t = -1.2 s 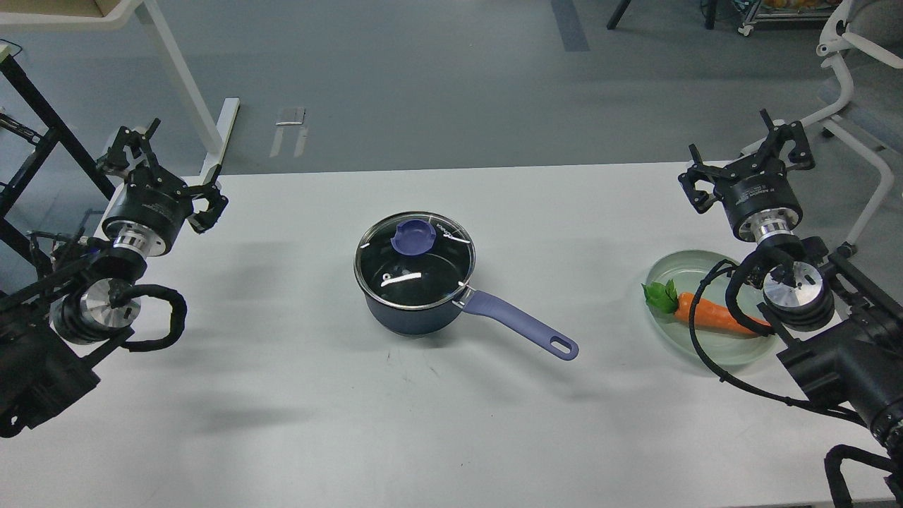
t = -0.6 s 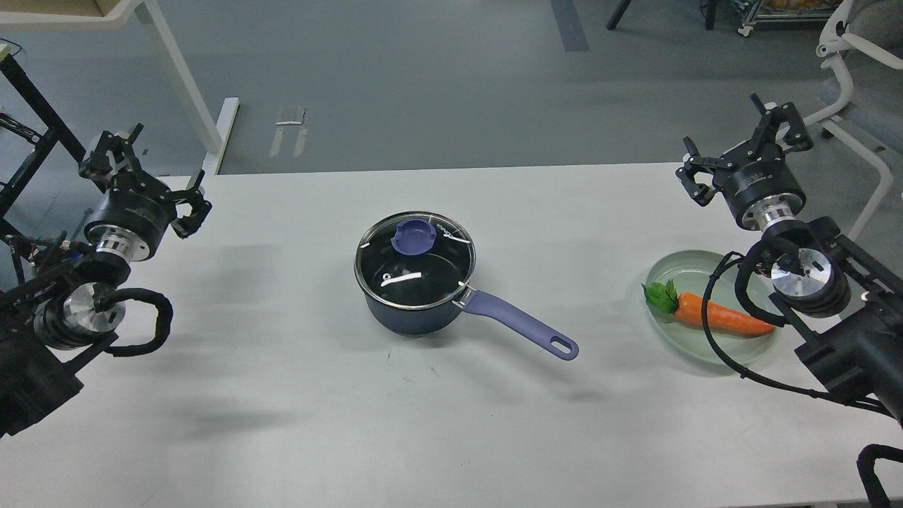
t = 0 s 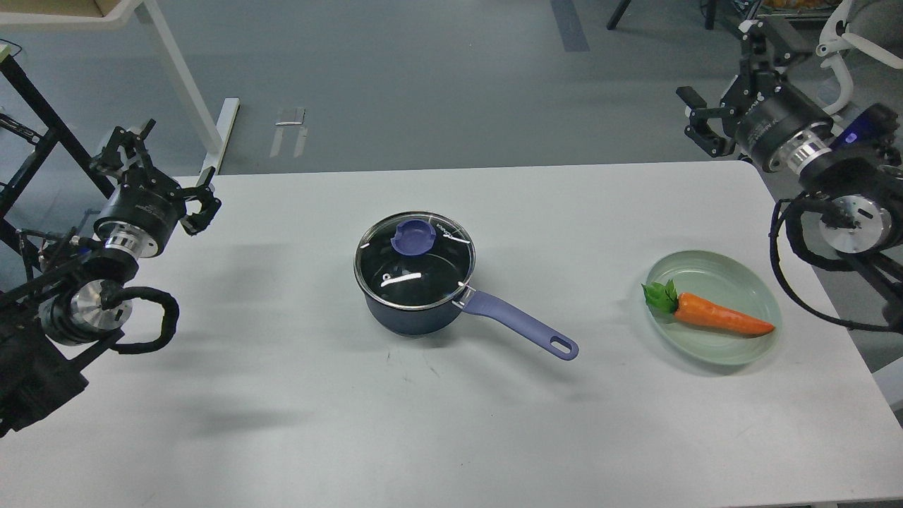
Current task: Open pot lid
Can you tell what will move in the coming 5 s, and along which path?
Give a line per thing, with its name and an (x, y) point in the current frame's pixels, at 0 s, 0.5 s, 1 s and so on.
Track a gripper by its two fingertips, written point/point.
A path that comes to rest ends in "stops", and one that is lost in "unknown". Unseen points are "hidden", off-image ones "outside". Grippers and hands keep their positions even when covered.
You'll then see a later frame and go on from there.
robot's left gripper: (146, 124)/(203, 166) (153, 127)/(207, 169) (184, 109)/(235, 158) (210, 95)/(259, 146) (224, 87)/(272, 139) (231, 79)/(277, 133) (390, 68)/(380, 114) (478, 236)/(441, 208) (443, 253)/(409, 219) (434, 248)/(406, 220) (433, 245)/(414, 227)
robot's right gripper: (723, 20)/(681, 86) (510, 129)/(551, 141) (502, 322)/(534, 289) (538, 343)/(560, 319) (533, 346)/(548, 330) (531, 344)/(539, 335) (535, 341)/(542, 332) (534, 341)/(541, 333) (530, 338)/(538, 330) (530, 341)/(537, 332) (529, 346)/(537, 336)

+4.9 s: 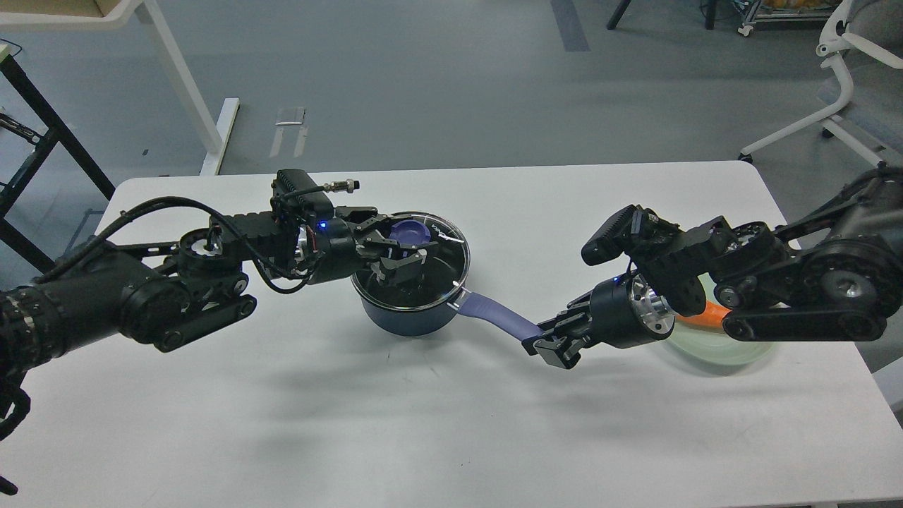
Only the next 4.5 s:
glass lid with blue knob: (411, 258) (357, 202) (266, 240) (203, 284) (207, 288) stops
robot's left gripper: (432, 246)/(414, 228) (388, 184)/(367, 168) (254, 222)/(231, 211) (222, 264)/(197, 253) (224, 272)/(186, 256) (212, 231)/(163, 224) (157, 95)/(136, 134) (141, 19)/(169, 78) (175, 28)/(223, 82) (162, 34)/(217, 83)
robot's right gripper: (529, 345)/(536, 336) (529, 342)/(537, 333) (528, 344)/(536, 335) (529, 346)/(537, 337) (530, 344)/(538, 335) (527, 345)/(540, 330) (511, 305)/(548, 274) (563, 7)/(590, 44) outside/(721, 17) (798, 30)/(725, 70)

